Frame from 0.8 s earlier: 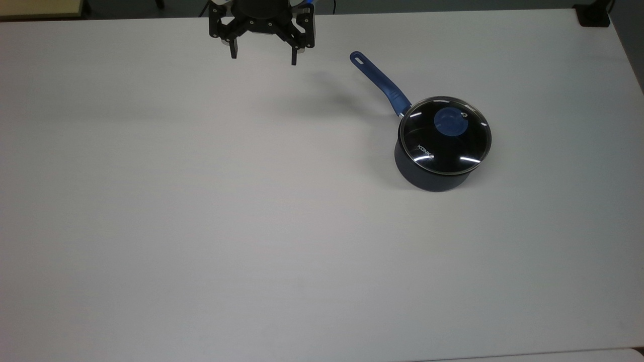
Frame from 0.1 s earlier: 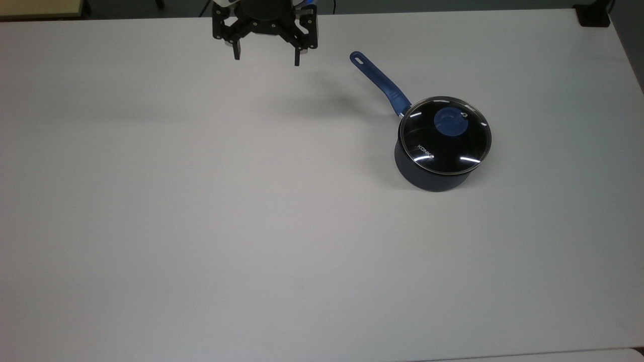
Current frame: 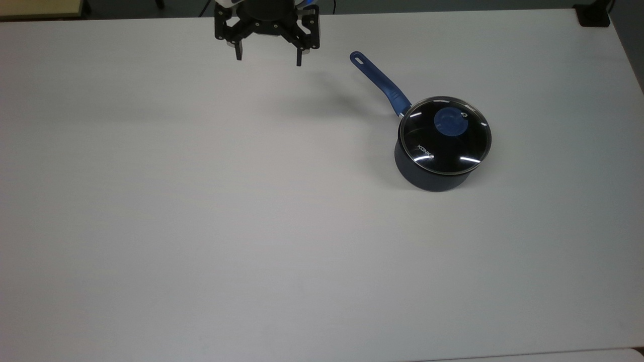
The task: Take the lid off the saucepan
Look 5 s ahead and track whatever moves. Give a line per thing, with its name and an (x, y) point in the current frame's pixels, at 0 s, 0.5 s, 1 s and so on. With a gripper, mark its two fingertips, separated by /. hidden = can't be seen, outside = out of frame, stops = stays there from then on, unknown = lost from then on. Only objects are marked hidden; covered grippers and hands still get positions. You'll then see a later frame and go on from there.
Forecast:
glass lid with blue knob: (446, 134) (446, 134) (446, 134) (446, 134) (446, 134) (446, 134) (446, 134) (449, 132) (445, 131) (375, 149) (308, 154)
gripper: (242, 57)/(296, 62) (296, 77)/(349, 75) (379, 100)/(428, 89) (411, 113)/(456, 99) (434, 123)/(476, 107) (435, 133)/(474, 118) (438, 133)/(470, 121) (443, 131)/(471, 121) (440, 128)/(468, 118) (366, 143)/(397, 135) (283, 153)/(313, 148)

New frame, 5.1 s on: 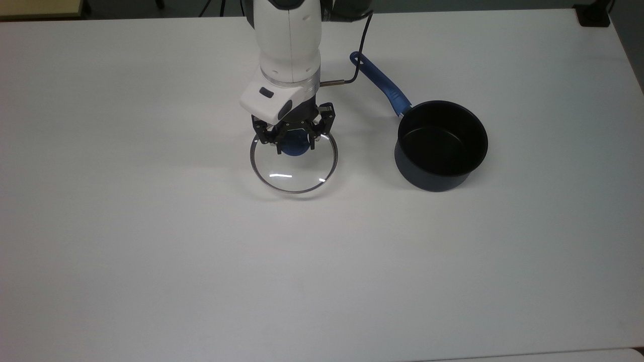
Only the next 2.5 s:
gripper: (282, 153)/(312, 148) (286, 150)/(314, 146) (286, 151)/(314, 149) (272, 149)/(317, 146) (240, 82)/(292, 82) (232, 52)/(285, 57)

